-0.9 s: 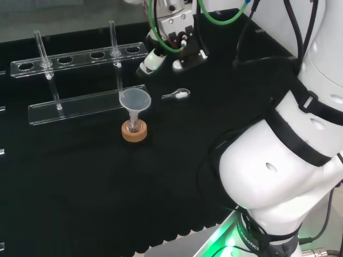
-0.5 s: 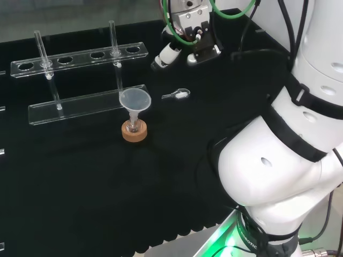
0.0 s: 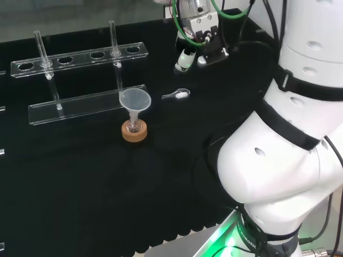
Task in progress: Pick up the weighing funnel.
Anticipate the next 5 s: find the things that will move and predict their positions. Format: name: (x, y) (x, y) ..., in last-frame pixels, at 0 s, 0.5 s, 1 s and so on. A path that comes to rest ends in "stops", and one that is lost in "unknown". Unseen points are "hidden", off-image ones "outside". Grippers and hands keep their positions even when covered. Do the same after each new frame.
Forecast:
robot's hand: (183, 61) (187, 78) (187, 83) (186, 88) (184, 91) (180, 94) (182, 95) (183, 96) (184, 96) (185, 97) (187, 93)

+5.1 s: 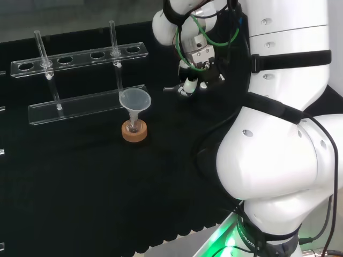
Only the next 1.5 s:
small clear glass weighing funnel: (179, 88) (182, 80) (186, 72) (188, 66)
robot's hand: (188, 91) (191, 83) (197, 76) (200, 70)

